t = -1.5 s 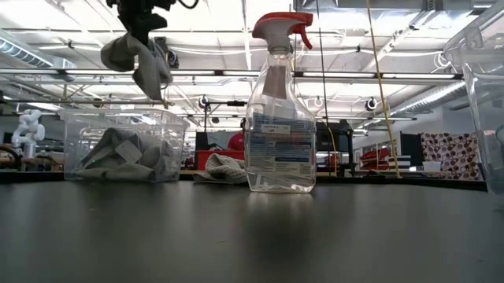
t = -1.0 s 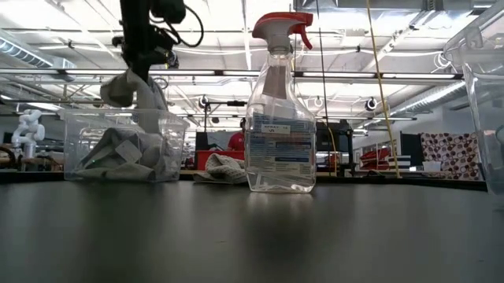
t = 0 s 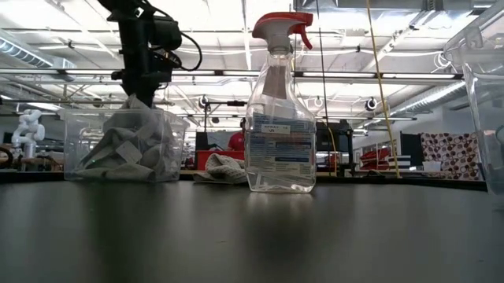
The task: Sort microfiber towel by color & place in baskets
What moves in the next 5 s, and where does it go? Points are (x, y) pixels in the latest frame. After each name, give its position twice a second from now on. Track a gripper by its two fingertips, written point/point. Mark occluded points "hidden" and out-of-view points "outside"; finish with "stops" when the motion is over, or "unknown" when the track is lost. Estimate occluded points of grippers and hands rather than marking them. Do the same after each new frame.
robot's left gripper: (142, 111)/(147, 112) (143, 111)/(150, 112) (146, 108)/(154, 108) (136, 107)/(147, 106) (176, 77)/(185, 70) (211, 28)/(217, 15) outside (229, 2)/outside outside outside outside
robot's right gripper: outside outside outside outside outside outside (316, 5)/(330, 9) outside outside outside (272, 1)/(283, 8)

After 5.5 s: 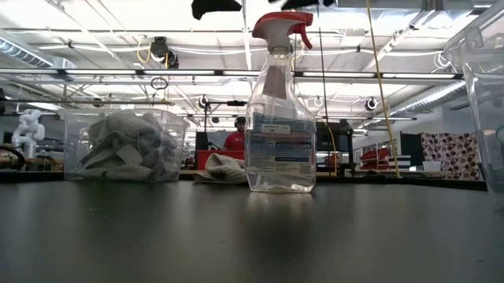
gray microfiber towel: (235, 170) (235, 170) (235, 170) (235, 170) (235, 170) (235, 169) (237, 168) (242, 165) (253, 155) (273, 111) (314, 61)
robot's left gripper: (240, 5)/outside (236, 10)/outside (224, 66)/(232, 58) (248, 32)/(260, 20) (227, 58)/(237, 50) (214, 57)/(222, 45) (214, 50)/(221, 35) (211, 50)/(214, 37) (215, 46)/(217, 33) (222, 47)/(225, 38) (213, 62)/(215, 57)
robot's right gripper: (269, 3)/(280, 11) (275, 37)/(285, 42) (251, 22)/(256, 34) (280, 104)/(285, 107) (268, 150)/(274, 152) (247, 152)/(256, 156) (252, 183)/(261, 184) (266, 188)/(267, 188) (272, 164)/(273, 164) (279, 98)/(279, 98) (311, 40)/(311, 40)

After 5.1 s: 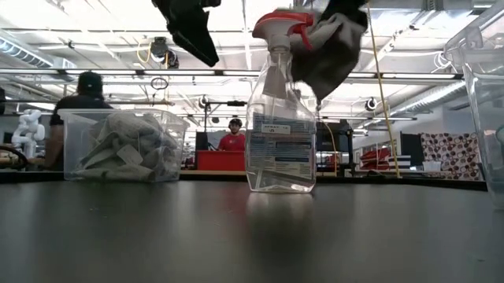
gray microfiber towel: (323, 51) (378, 22) (440, 29) hidden hidden hidden (269, 3) (259, 12) (249, 16) (236, 26) (189, 57)
robot's left gripper: (212, 64)/(215, 59) (217, 60)/(222, 55) (223, 6)/outside (216, 18)/(220, 9) (218, 9)/outside outside outside outside outside outside (178, 50)/(178, 50)
robot's right gripper: (319, 30)/(319, 30) outside outside outside outside outside outside outside outside outside outside/(266, 8)

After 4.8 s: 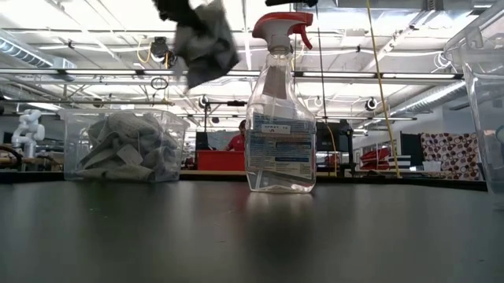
gray microfiber towel: (131, 132) (130, 134) (129, 136) (129, 138) (128, 140) (128, 145) stops
gray microfiber towel: (206, 46) (165, 73) (125, 101) (117, 114) (117, 124) (117, 133) (115, 140) (114, 140) (113, 136) stops
robot's left gripper: (203, 29)/(204, 28) (147, 70)/(147, 70) (124, 99)/(124, 99) (118, 103)/(119, 104) (128, 115)/(129, 115) (125, 137)/(127, 137) (122, 151)/(124, 152) (123, 152)/(125, 152) (122, 133)/(135, 130) (124, 90)/(136, 80) (123, 36)/(130, 20)
robot's right gripper: outside/(264, 4) (263, 1)/(269, 13) (268, 5)/(274, 15) (269, 5)/(274, 15) (268, 4)/(274, 14) (274, 8)/(279, 18) (276, 10)/(281, 21) (276, 11)/(281, 20) (276, 10)/(280, 19) (274, 15)/(279, 22) (298, 18)/(303, 24)

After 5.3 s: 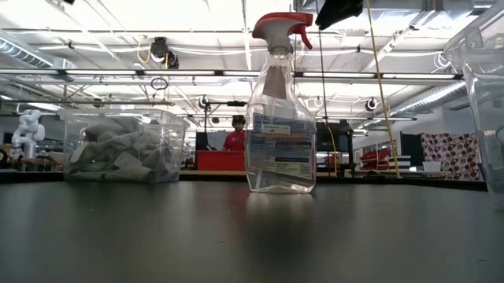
clear plastic bin with gray towels: (124, 145) (124, 145) (124, 145) (124, 145) (124, 145) (124, 145) (124, 145) (124, 145) (129, 146) (133, 147) (134, 147)
robot's left gripper: outside outside outside (94, 4)/outside (94, 32)/(95, 11) (108, 61)/(110, 40) (112, 63)/(115, 42) (122, 80)/(126, 59) (126, 102)/(130, 83) (125, 112)/(132, 95) (125, 112)/(132, 95)
robot's right gripper: (315, 25)/(319, 29) (324, 15)/(328, 21) (330, 6)/(333, 13) (344, 3)/(346, 11) (357, 44)/(361, 55) (371, 78)/(378, 89) (385, 100)/(394, 112) (389, 115)/(400, 128) (391, 117)/(403, 128) (391, 122)/(403, 133) (391, 121)/(403, 132)

